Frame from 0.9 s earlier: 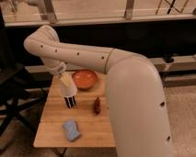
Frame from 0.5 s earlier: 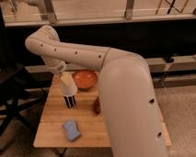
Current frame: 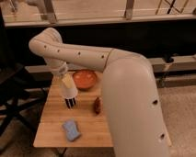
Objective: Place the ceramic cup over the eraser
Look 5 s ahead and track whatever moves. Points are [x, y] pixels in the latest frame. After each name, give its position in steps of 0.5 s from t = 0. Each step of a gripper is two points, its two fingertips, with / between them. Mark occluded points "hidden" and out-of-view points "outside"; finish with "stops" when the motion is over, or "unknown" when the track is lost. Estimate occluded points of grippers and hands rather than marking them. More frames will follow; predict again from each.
white ceramic cup: [69, 88] [69, 91] [69, 94] [68, 96] [68, 97] [68, 98] [69, 98] [69, 99] [68, 101] [66, 101] [66, 100]
robot's right gripper: [68, 85]/[67, 84] [68, 87]/[67, 87] [67, 90]/[66, 89] [66, 92]/[65, 91] [66, 92]/[65, 92] [66, 93]/[65, 92] [68, 93]/[67, 93] [69, 95]/[68, 94] [67, 97]/[66, 97] [65, 99]/[63, 98] [64, 97]/[63, 97]

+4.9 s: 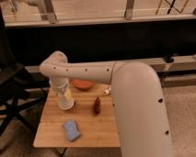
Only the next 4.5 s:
white ceramic cup: [66, 100] [67, 100] [70, 100] [71, 101] stops
robot's right gripper: [64, 98]/[63, 97] [66, 96]/[65, 96] [68, 97]/[68, 97] [70, 98]/[69, 97] [72, 100]/[66, 96] [77, 102]/[61, 94] [77, 102]/[61, 93] [77, 103]/[61, 93] [78, 103]/[62, 94] [80, 102]/[64, 93]

